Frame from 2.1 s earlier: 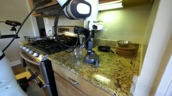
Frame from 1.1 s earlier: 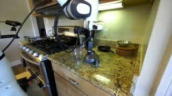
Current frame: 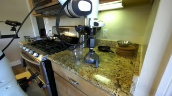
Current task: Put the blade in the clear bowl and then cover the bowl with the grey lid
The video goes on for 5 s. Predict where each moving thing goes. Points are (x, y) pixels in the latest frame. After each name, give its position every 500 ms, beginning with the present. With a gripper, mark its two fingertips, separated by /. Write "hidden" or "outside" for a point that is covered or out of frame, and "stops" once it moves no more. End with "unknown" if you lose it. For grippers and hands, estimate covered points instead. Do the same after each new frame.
gripper: (91, 52)/(89, 48) (95, 48)/(93, 45) (99, 49)/(97, 45) (98, 52)/(97, 48) (98, 53)/(97, 49) (98, 56)/(97, 52) (98, 59)/(97, 54) (98, 60)/(97, 56) (97, 62)/(97, 59) (98, 61)/(98, 59) (98, 60)/(98, 59)

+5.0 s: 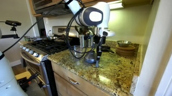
grey chopper blade: (97, 64) (98, 63) (99, 59) (99, 53) (96, 45) (90, 40) (86, 38) (83, 38) (82, 38) (80, 40) (78, 41)
gripper: (98, 60)/(98, 59) (99, 60)/(99, 59) (100, 56)/(100, 55) (100, 49)/(100, 49) (96, 41)/(96, 40) (90, 35)/(90, 35) (85, 34)/(85, 34) (82, 34)/(82, 34) (83, 34)/(82, 34) (80, 34)/(79, 34) (77, 36)/(76, 36)

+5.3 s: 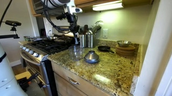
grey chopper blade: (77, 42) (75, 43) (75, 44) (76, 45) (77, 46) (77, 47) (76, 48) (76, 49) (76, 51) (77, 52) (77, 53)
gripper: (77, 37)/(76, 37) (76, 39)/(75, 39) (75, 41)/(74, 41) (76, 41)/(75, 41) (77, 42)/(77, 42) (77, 42)/(77, 42) (77, 43)/(76, 43) (77, 44)/(76, 44) (78, 46)/(77, 46) (78, 46)/(77, 46) (77, 48)/(76, 48)

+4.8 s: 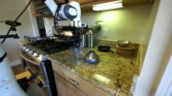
gripper: (77, 47)/(76, 47) (78, 48)/(77, 48) (78, 48)/(77, 48) (78, 49)/(77, 49) (78, 50)/(77, 50) (79, 50)/(75, 50) (81, 47)/(74, 45) (83, 41)/(76, 40) (90, 41)/(82, 41) (94, 44)/(86, 43) (95, 47)/(87, 46)

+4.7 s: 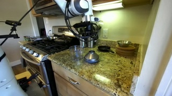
grey dome lid: (91, 57) (91, 57) (91, 57) (91, 57) (91, 57) (91, 57) (91, 57) (92, 57) (92, 57) (92, 55) (93, 53)
gripper: (95, 45)/(87, 44) (95, 47)/(87, 46) (95, 47)/(87, 46) (95, 49)/(87, 48) (95, 51)/(86, 49) (95, 52)/(87, 50) (96, 53)/(88, 51) (95, 54)/(89, 52) (95, 53)/(90, 52) (95, 53)/(90, 52) (96, 51)/(91, 50)

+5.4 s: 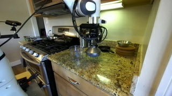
grey dome lid: (93, 51) (92, 45) (88, 39) (82, 38) (79, 40) (77, 42) (75, 43) (76, 44) stops
gripper: (97, 47)/(91, 46) (96, 40)/(90, 40) (91, 34)/(85, 34) (84, 33)/(79, 34) (80, 36)/(74, 36) (78, 38)/(72, 38) (78, 39)/(72, 39) (79, 40)/(74, 40) stops

